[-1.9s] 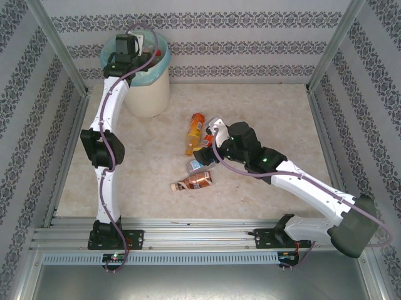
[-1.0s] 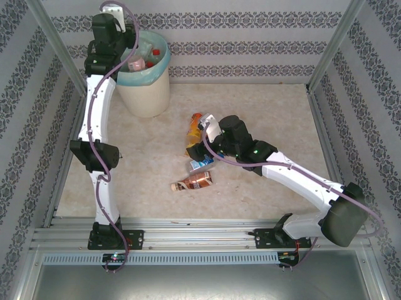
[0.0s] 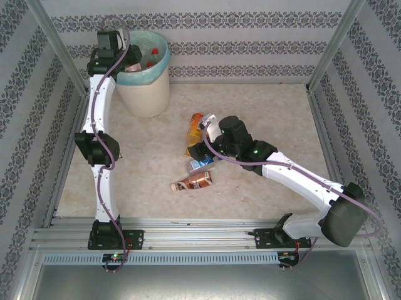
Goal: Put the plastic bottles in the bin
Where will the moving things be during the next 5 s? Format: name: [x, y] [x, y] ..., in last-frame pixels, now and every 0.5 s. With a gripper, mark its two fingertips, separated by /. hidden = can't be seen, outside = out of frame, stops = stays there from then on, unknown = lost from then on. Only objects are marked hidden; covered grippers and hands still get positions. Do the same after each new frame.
clear bottle with red-orange label: hidden [210, 138] [210, 138] [213, 134] [217, 130] [226, 123] [207, 125] [201, 129] [159, 74] [134, 50] [122, 53]
robot's left gripper: [133, 52]/[139, 50] [135, 33]/[146, 32] [164, 107]/[178, 114] [163, 118]/[177, 127] [162, 116]/[176, 126] [166, 104]/[181, 110] [192, 105]/[201, 106] [198, 104]/[201, 104] [149, 53]/[156, 52] [109, 19]/[118, 16] [106, 24]/[116, 24]
robot's right gripper: [190, 146]/[206, 133] [208, 137]/[227, 129] [210, 139]/[230, 140] [206, 138]/[221, 141] [211, 138]/[222, 142] [220, 133]/[230, 136] [202, 138]/[211, 133] [197, 143]/[206, 135] [201, 136]/[216, 127] [203, 136]/[218, 127] [197, 134]/[212, 125]

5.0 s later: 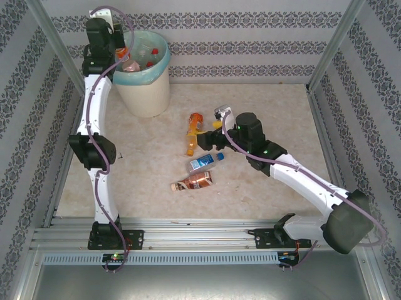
clear bottle with red-orange label: [122, 53] [123, 61] stops
brown coffee bottle: [193, 182] [193, 182] [193, 182] [193, 182] [193, 182] [193, 182] [192, 182] [189, 184] [186, 185] [185, 183] [187, 177]
robot's left gripper: [106, 24]/[116, 24] [108, 26]/[126, 27] [118, 30]/[128, 31] [136, 26]/[150, 30] [176, 44]/[192, 54] [184, 131]/[195, 140] [171, 160]/[183, 163] [166, 159]/[179, 161] [155, 156]/[169, 157] [146, 157]/[161, 155] [136, 136]/[154, 137]
robot's right gripper: [197, 134]/[212, 125] [191, 134]/[206, 126] [189, 134]/[204, 126] [192, 136]/[207, 127] [202, 155]/[215, 135] [206, 185]/[209, 166] [205, 193]/[205, 173] [203, 196]/[202, 176] [196, 199]/[195, 178] [192, 196]/[196, 178] [194, 187]/[198, 175]

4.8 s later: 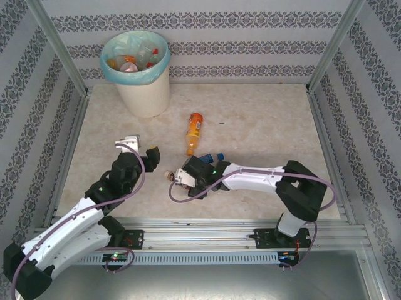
brown coffee bottle: [184, 182] [192, 169] [200, 156] [205, 141] [189, 110] [160, 64] hidden hidden hidden hidden [147, 61]
robot's left gripper: [139, 147]/[156, 147] [151, 115]/[171, 121] [192, 126]/[201, 130] [195, 124]/[199, 126] [170, 91]/[176, 91] [127, 38]/[135, 37] [135, 31]/[142, 31] [140, 45]/[147, 46] [147, 54]/[154, 55] [145, 54]/[157, 55] [139, 38]/[154, 36]
robot's right gripper: [192, 192]/[195, 179] [202, 171]/[208, 159] [207, 162]/[214, 149] [207, 163]/[215, 149] [205, 156]/[222, 136] [202, 156]/[220, 138] [198, 159]/[215, 141] [195, 161]/[211, 142] [191, 161]/[207, 142] [190, 160]/[206, 141] [189, 158]/[206, 139]

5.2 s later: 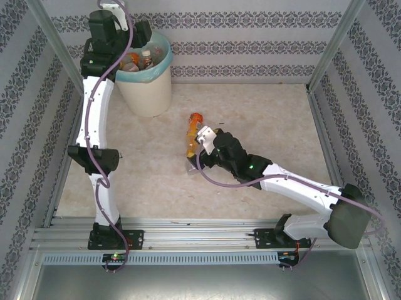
clear bottle with blue label: [204, 163] [204, 163] [204, 163] [204, 163] [205, 163] hidden hidden [197, 139] [194, 135] [192, 130] [154, 74]
robot's left gripper: [131, 25]/[147, 23] [156, 66]/[171, 70] [149, 109]/[165, 120] [142, 121]/[162, 136] [133, 117]/[156, 130] [133, 117]/[156, 130] [146, 102]/[166, 109] [171, 109]/[183, 110] [178, 112]/[185, 112] [181, 109]/[183, 109] [140, 47]/[145, 47]
robot's right gripper: [191, 152]/[209, 135] [207, 138]/[230, 134] [202, 150]/[223, 159] [194, 154]/[213, 166] [199, 166]/[214, 176] [205, 166]/[216, 171] [201, 157]/[214, 159] [192, 154]/[202, 151] [189, 150]/[198, 146] [187, 150]/[203, 143] [198, 145]/[218, 140]

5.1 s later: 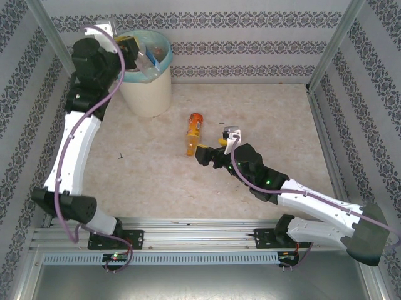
clear bottle with blue label: [145, 60] hidden hidden [130, 61] [130, 62] [128, 64] [127, 64] [128, 63] [127, 62] stops
orange juice bottle: [194, 133] [194, 133] [194, 133] [194, 133] [194, 133] [194, 133] [194, 133] [194, 133] [194, 131] [195, 128] [196, 125]
robot's left gripper: [128, 38]/[134, 38] [114, 18]/[120, 19] [112, 24]/[127, 25] [118, 24]/[128, 25] [135, 36]/[145, 35] [131, 42]/[139, 41] [123, 47]/[131, 44] [108, 24]/[119, 20] [150, 79]/[163, 80] [139, 89]/[155, 91] [149, 83]/[166, 86]
robot's right gripper: [198, 145]/[218, 140] [199, 146]/[219, 141] [198, 147]/[218, 145] [198, 147]/[218, 147] [198, 148]/[218, 148] [197, 149]/[217, 149] [196, 151]/[216, 151] [193, 136]/[215, 137] [187, 137]/[206, 138] [190, 137]/[203, 139] [193, 132]/[204, 134]

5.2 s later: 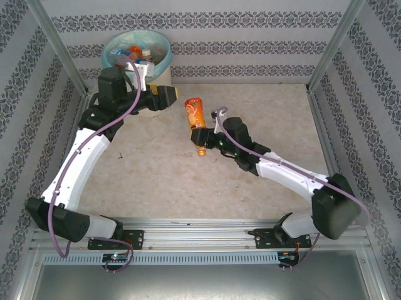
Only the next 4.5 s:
orange juice bottle: [197, 124] [192, 122] [188, 123] [184, 114] [160, 80] [136, 46] [128, 34] [135, 31] [151, 43] [151, 52]
robot's left gripper: [165, 88]/[178, 90] [181, 93]/[188, 93] [177, 96]/[185, 98] [185, 95]/[190, 97] [140, 35]/[152, 37] [106, 14]/[119, 11] [116, 14]/[129, 12] [112, 7]/[125, 5] [138, 23]/[150, 23] [143, 35]/[157, 36]
robot's right gripper: [191, 132]/[200, 132] [186, 133]/[194, 130] [183, 134]/[190, 129] [181, 134]/[192, 126] [194, 131]/[212, 123] [200, 132]/[220, 125] [199, 133]/[219, 127] [199, 134]/[219, 127] [196, 136]/[217, 130] [196, 137]/[216, 131]

